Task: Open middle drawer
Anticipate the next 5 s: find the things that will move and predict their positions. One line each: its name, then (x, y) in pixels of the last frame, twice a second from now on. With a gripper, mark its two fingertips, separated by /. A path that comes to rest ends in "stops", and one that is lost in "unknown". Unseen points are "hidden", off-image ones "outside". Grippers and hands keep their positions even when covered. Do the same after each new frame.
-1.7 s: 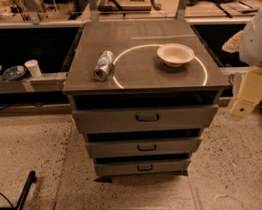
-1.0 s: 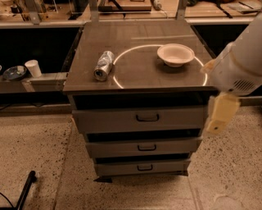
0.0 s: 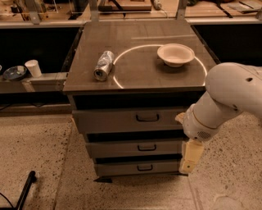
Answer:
robot gripper: (176, 119)/(184, 172) (173, 125)/(182, 180) (175, 128)/(185, 184) (176, 130)/(188, 185) (176, 134)/(187, 186) (176, 138)/(186, 185) (172, 138)/(182, 182) (169, 137)/(179, 178) (167, 135)/(174, 171) (166, 135)/(171, 164) (166, 139)/(169, 161)

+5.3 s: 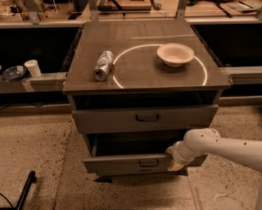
grey drawer with black handle: (144, 154) (145, 160) (145, 163) (145, 163) (145, 164) (145, 164) (145, 164) (145, 164) (145, 164) (146, 170) (147, 173)
robot gripper: (166, 151)/(169, 169) (164, 167)/(171, 189) (165, 176)/(174, 199) (166, 181)/(177, 204) (167, 186)/(180, 208) (167, 167)/(180, 208) (166, 160)/(178, 208) (165, 170)/(175, 207) (165, 177)/(177, 208) (165, 184)/(179, 208) (163, 185)/(180, 208)

